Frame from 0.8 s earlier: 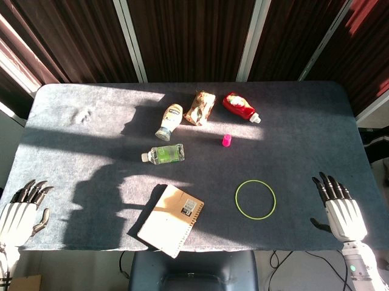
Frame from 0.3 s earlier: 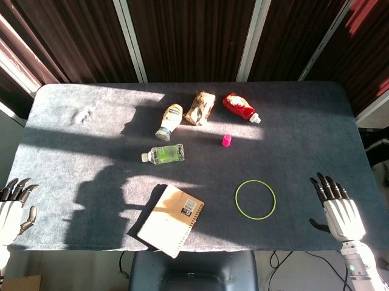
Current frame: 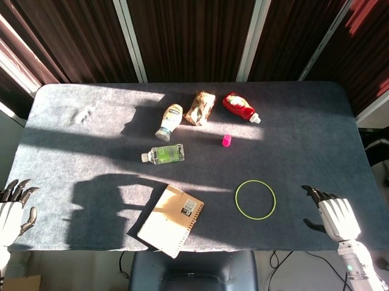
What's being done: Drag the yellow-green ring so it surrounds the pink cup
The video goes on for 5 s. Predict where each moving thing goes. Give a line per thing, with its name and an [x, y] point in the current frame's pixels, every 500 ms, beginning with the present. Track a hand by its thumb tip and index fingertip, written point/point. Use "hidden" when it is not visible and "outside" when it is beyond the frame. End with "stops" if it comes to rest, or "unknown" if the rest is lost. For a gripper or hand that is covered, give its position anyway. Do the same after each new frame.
yellow-green ring: [255, 199] [255, 199] [255, 199] [255, 199] [256, 198] [259, 197] [260, 193] [259, 174] [252, 149] [233, 136] [222, 136]
right robot hand: [305, 220]/[303, 186] [286, 221]/[285, 203] [273, 221]/[272, 212] [269, 219]/[268, 212] [267, 218]/[266, 213] [267, 218]/[267, 213] [268, 213]/[268, 208] [267, 194]/[267, 189] [258, 168]/[259, 164] [238, 154]/[239, 150] [227, 153]/[227, 149]

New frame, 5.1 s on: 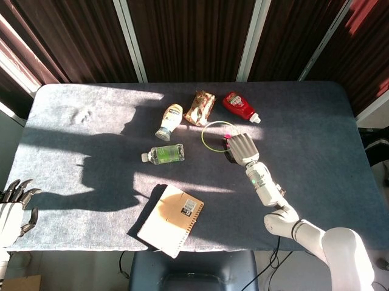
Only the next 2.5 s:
right robot hand: [225, 153]/[226, 149] [225, 157]/[224, 149] [225, 163]/[218, 136] [233, 164]/[226, 130] [286, 180]/[283, 138] [322, 199]/[325, 159]

